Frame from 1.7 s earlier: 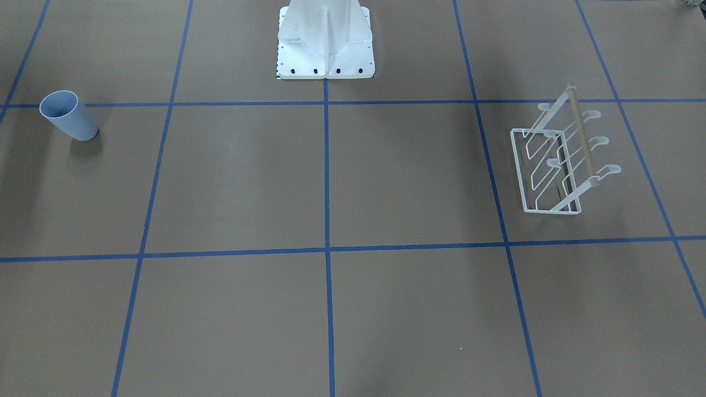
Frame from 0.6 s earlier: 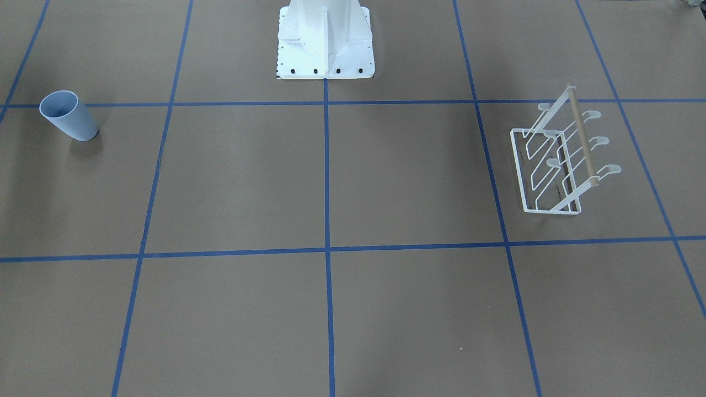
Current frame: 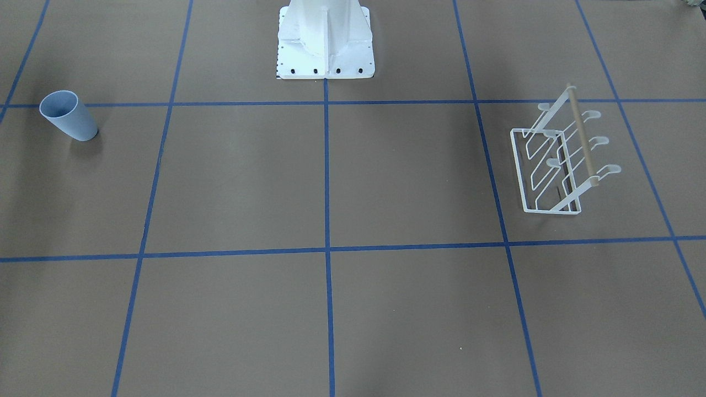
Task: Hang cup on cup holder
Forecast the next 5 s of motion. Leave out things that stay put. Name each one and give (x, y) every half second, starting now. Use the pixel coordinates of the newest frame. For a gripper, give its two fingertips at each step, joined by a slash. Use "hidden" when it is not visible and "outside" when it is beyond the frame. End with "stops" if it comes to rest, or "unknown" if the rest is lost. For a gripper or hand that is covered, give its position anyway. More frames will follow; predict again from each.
light blue cup: (69, 116) (69, 116) (69, 116) (69, 116) (75, 117) (80, 118) (107, 124) (141, 131) (179, 127) (227, 89) (272, 54)
robot's left gripper: outside outside outside outside outside outside outside outside (691, 145)/(650, 115) (590, 129)/(560, 98) (493, 99)/(470, 66)
robot's right gripper: outside (17, 118)/outside (51, 108)/(7, 119) (57, 114)/(19, 123) (53, 120)/(41, 124) (57, 118)/(54, 119) (65, 133)/(63, 134) (105, 152)/(103, 153) (144, 133)/(143, 134) (189, 98)/(188, 101) (254, 65)/(253, 68)

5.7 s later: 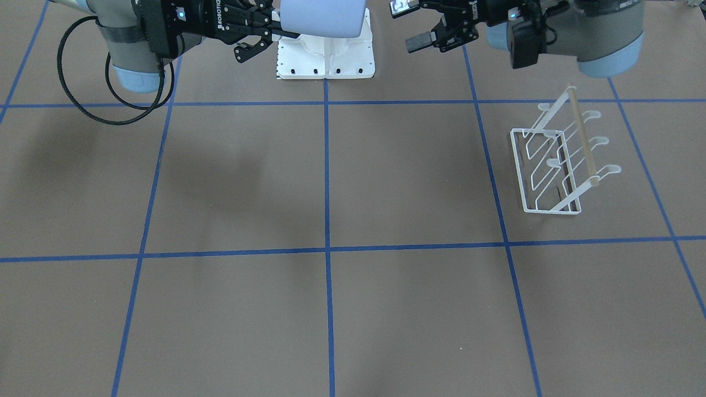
light blue cup: (322, 15) (326, 7) (330, 0) (332, 0) (333, 0) (332, 0) (336, 1) (341, 2) (367, 22) (403, 47) (462, 72)
robot's left gripper: (406, 49)/(391, 15) (379, 14)/outside (370, 10)/outside (367, 8)/outside (360, 3)/outside outside outside (360, 1)/outside (387, 12)/outside (425, 56)/(415, 26) (494, 77)/(477, 49)
robot's right gripper: (299, 31)/(299, 34) (305, 22)/(305, 25) (311, 15)/(311, 18) (313, 13)/(313, 17) (315, 14)/(315, 17) (316, 9)/(316, 16) outside/(307, 22) outside/(266, 52) (196, 73)/(189, 115) (114, 147)/(91, 168) (40, 178)/outside

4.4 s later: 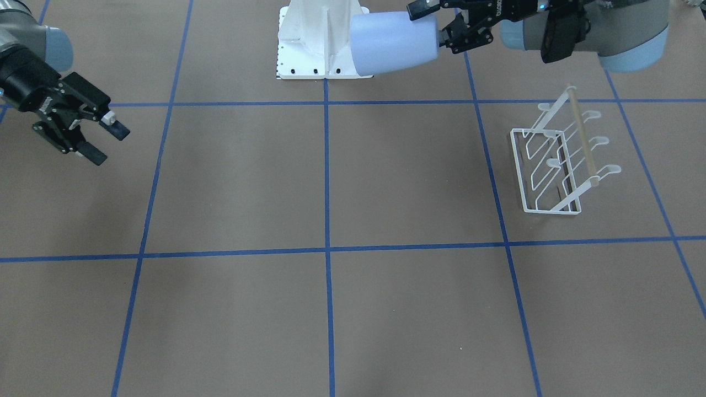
light blue cup: (394, 43) (453, 68) (503, 91) (535, 110) (568, 128) (579, 139) (575, 146) (570, 153) (565, 162) (559, 171) (555, 177)
robot's left gripper: (416, 49)/(409, 18) (484, 76)/(468, 48) (536, 92)/(513, 67) (587, 122)/(558, 102) (615, 129)/(577, 117) (612, 126)/(573, 119) (602, 133)/(565, 125) (599, 145)/(563, 137) (589, 152)/(554, 143) (583, 168)/(550, 159) (579, 168)/(547, 160)
robot's right gripper: (128, 138)/(107, 162) (51, 176)/(14, 186) outside outside outside stops

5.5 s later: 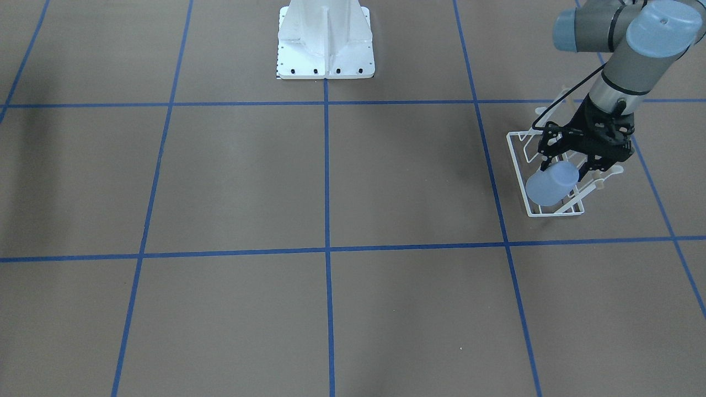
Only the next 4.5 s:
robot's left gripper: (574, 178)/(544, 169) (577, 181)/(539, 168) (597, 165)/(551, 153) (687, 152)/(635, 140) outside outside stops

